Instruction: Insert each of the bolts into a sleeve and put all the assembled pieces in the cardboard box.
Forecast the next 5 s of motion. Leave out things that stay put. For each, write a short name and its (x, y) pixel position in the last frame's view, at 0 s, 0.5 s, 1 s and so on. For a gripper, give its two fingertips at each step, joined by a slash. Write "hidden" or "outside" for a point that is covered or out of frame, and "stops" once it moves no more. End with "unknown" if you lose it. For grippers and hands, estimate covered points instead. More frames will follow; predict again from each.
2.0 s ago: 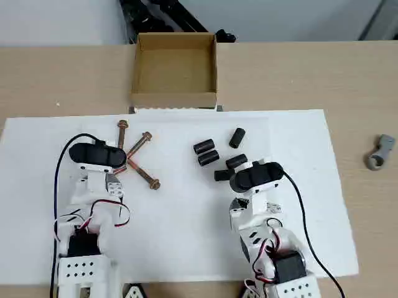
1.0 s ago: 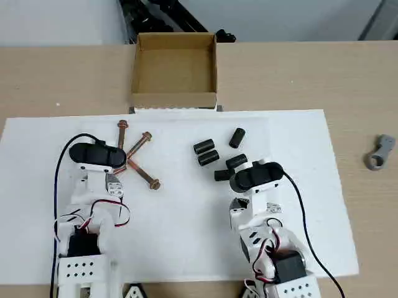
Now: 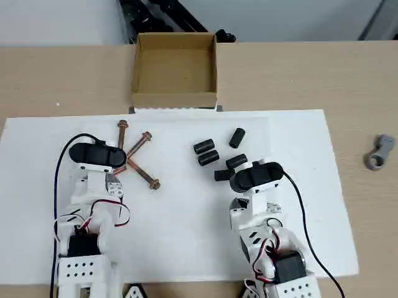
left gripper: (104, 165)/(109, 165) (101, 163)/(106, 164) (98, 162)/(103, 162) (95, 160)/(99, 161) (87, 137)/(93, 137) (101, 123)/(110, 123) (113, 128)/(126, 128) (116, 130)/(133, 130) (118, 132)/(133, 133) (121, 134)/(132, 135) (120, 131)/(127, 133)
right gripper: (237, 190)/(242, 188) (238, 189)/(243, 187) (239, 187)/(244, 185) (240, 186)/(245, 184) (235, 175)/(242, 173) (224, 174)/(238, 172) (220, 176)/(238, 173) (220, 176)/(238, 173) (220, 177)/(238, 174) (221, 178)/(238, 175) (222, 174)/(238, 174)

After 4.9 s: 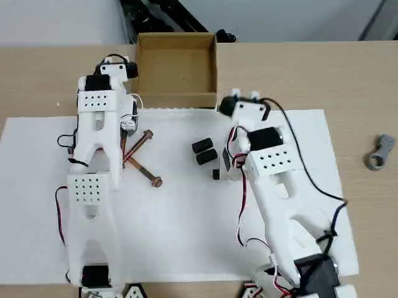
copper bolt: (123, 138) (118, 131) (98, 159) (97, 170) (97, 181) (96, 186) (90, 186) (86, 187) (86, 184) (85, 175) (93, 160)
left gripper: (121, 133)/(128, 135) (115, 124)/(122, 125) (96, 148)/(104, 150) (94, 159)/(103, 160) (93, 170)/(101, 171) (93, 174)/(101, 176) (87, 175)/(95, 176) (82, 175)/(91, 176) (82, 173)/(90, 174) (82, 165)/(90, 165) (89, 149)/(98, 149)
right gripper: (222, 177)/(238, 175) (221, 163)/(238, 170) (212, 152)/(231, 168) (210, 154)/(229, 172) (208, 157)/(227, 176) (209, 157)/(227, 176) (211, 157)/(228, 175) (214, 162)/(228, 178) (219, 170)/(228, 180) (218, 172)/(230, 178) (219, 156)/(233, 156)

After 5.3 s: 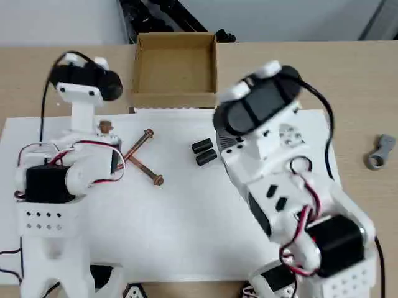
copper bolt: (105, 146) (129, 126) (154, 105) (166, 103) (174, 106) (183, 110) (179, 113) (181, 114) (185, 116) (180, 122) (176, 129)
left gripper: (101, 132)/(110, 133) (125, 111)/(136, 112) (149, 90)/(161, 91) (161, 88)/(173, 89) (170, 92)/(182, 93) (179, 96)/(192, 98) (174, 98)/(188, 99) (176, 99)/(190, 100) (181, 102)/(194, 103) (175, 107)/(189, 109) (171, 113)/(186, 115)
right gripper: (222, 129)/(236, 124) (202, 135)/(217, 127) (182, 140)/(198, 131) (180, 143)/(195, 133) (182, 145)/(196, 134) (183, 146)/(197, 135) (182, 146)/(196, 134) stops

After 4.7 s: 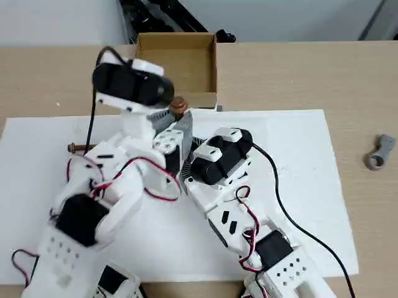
copper bolt: (178, 125) (175, 131) (180, 126) (170, 117) (169, 112) (176, 113) (182, 112) (185, 113) (189, 123) (194, 135) (195, 103)
black sleeve: (191, 148) (192, 147) (191, 148) (193, 146) (192, 145) (192, 145) (192, 145) (192, 145) (194, 143) (197, 141) (195, 104)
left gripper: (173, 110)/(187, 112) (169, 115)/(185, 117) (177, 112)/(190, 114) (164, 102)/(178, 103) (163, 97)/(178, 98) (171, 97)/(185, 99) (177, 96)/(190, 98) (179, 99)/(193, 101) (175, 109)/(196, 114) (164, 119)/(198, 127) (112, 120)/(126, 123)
right gripper: (180, 147)/(193, 137) (182, 147)/(194, 136) (180, 147)/(193, 137) (179, 147)/(193, 134) (179, 147)/(193, 132) (179, 147)/(194, 133) (180, 147)/(194, 134) (180, 147)/(194, 134) (182, 145)/(197, 132) (185, 144)/(201, 130) (184, 104)/(200, 94)

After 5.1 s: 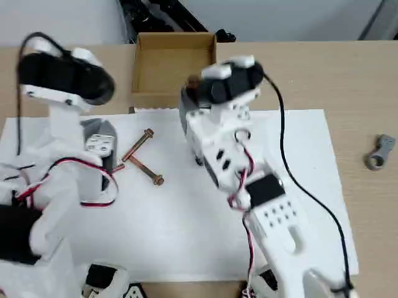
copper bolt: (195, 94) (200, 61) (206, 66) (202, 74) hidden (200, 81) stops
black sleeve: (194, 95) (201, 61) (206, 65) hidden hidden (198, 84) stops
left gripper: (99, 119)/(108, 122) (88, 153)/(96, 155) (69, 171)/(76, 173) (67, 160)/(75, 162) (63, 147)/(84, 147) (99, 132)/(123, 137) (130, 131)/(146, 140) (132, 133)/(147, 143) (135, 135)/(149, 144) (137, 137)/(150, 146) (140, 138)/(148, 145)
right gripper: (183, 94)/(200, 85) (191, 58)/(207, 53) (197, 64)/(212, 60) (183, 71)/(208, 67) (182, 67)/(208, 64) (201, 104)/(225, 99) (223, 144)/(244, 140) (239, 174)/(257, 169) (239, 176)/(258, 170) (239, 178)/(259, 171) (240, 172)/(261, 172)

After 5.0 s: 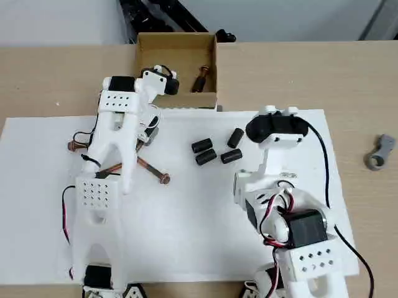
copper bolt: (142, 142) (134, 142) (119, 163) (108, 178) (105, 188) (105, 188) (105, 188) (105, 188) (104, 187) (102, 183) (97, 165)
black sleeve: (236, 138) (236, 138) (236, 138) (236, 138) (236, 138) (235, 138) (235, 140) (237, 140) (240, 141) hidden (268, 111)
black sleeve: (231, 156) (231, 156) (231, 156) (231, 156) (231, 156) (231, 156) (231, 156) (231, 156) (231, 158) (233, 165) (233, 165)
left gripper: (140, 138)/(148, 145) (132, 136)/(140, 142) (119, 154)/(127, 158) (106, 169)/(115, 172) (103, 178)/(112, 181) (103, 178)/(112, 181) (103, 178)/(112, 181) (103, 178)/(112, 181) (102, 176)/(111, 179) (100, 172)/(109, 175) (93, 152)/(102, 153)
right gripper: (240, 172)/(261, 172) (238, 137)/(261, 140) (228, 130)/(248, 135) (228, 123)/(249, 132) (223, 127)/(245, 138) (214, 132)/(241, 143) (214, 134)/(240, 144) (217, 133)/(243, 143) (222, 127)/(244, 135) (224, 109)/(240, 113) (248, 115)/(270, 116)

